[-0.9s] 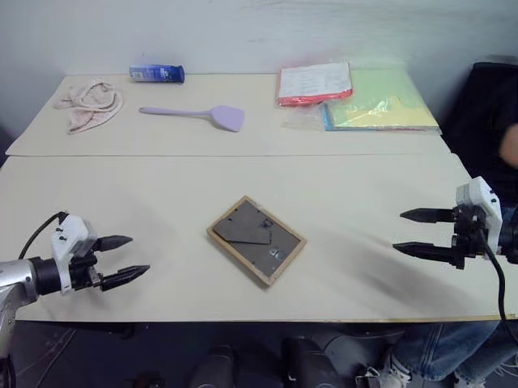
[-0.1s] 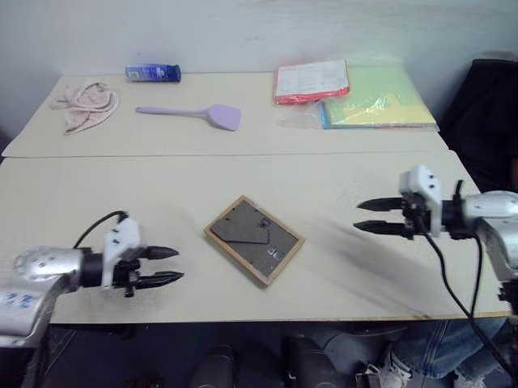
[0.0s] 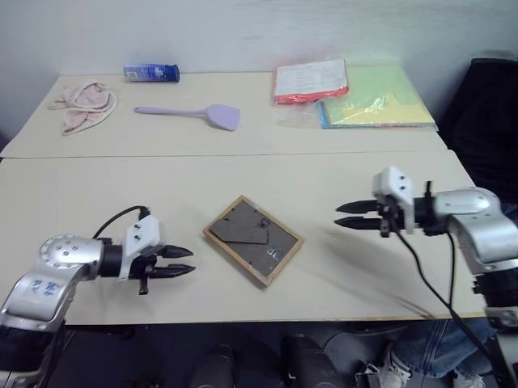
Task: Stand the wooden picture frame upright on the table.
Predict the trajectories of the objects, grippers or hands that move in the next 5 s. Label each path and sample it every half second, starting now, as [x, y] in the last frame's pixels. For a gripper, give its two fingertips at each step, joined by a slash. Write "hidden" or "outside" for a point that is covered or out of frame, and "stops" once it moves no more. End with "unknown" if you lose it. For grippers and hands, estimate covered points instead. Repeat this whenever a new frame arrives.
wooden picture frame: [253, 238] [253, 238] [252, 236] [252, 236] [261, 234] [266, 227] [262, 207] [274, 195] [274, 188] stops
left gripper: [193, 254]/[196, 268] [218, 244]/[218, 248] [217, 226]/[219, 234] [220, 248]/[223, 250] [242, 254]/[247, 252] [259, 254]/[264, 250] [258, 242]/[263, 238] [266, 234]/[271, 231] [267, 227]/[272, 224] stops
right gripper: [335, 209]/[333, 221] [292, 227]/[292, 230] [291, 244]/[292, 247] [295, 253]/[296, 255] [295, 252]/[296, 255] [299, 248]/[299, 253] [310, 231]/[307, 248] [288, 193]/[273, 225] [311, 177]/[296, 217] [305, 162]/[308, 195] [293, 165]/[294, 181]

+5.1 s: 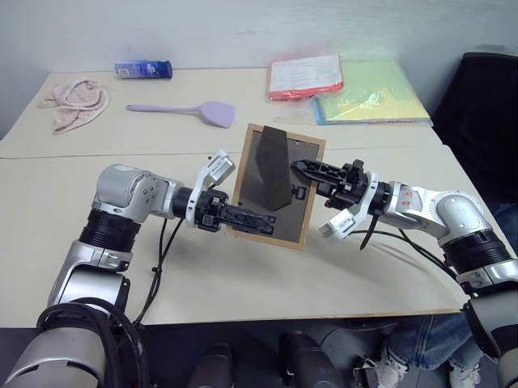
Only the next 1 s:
wooden picture frame: [278, 187] [269, 189] [259, 179]
left gripper: [270, 230]/[275, 225] [175, 177]/[180, 195] [191, 180]/[206, 213]
right gripper: [291, 165]/[291, 178] [290, 171]/[289, 185] [266, 200]/[261, 208]

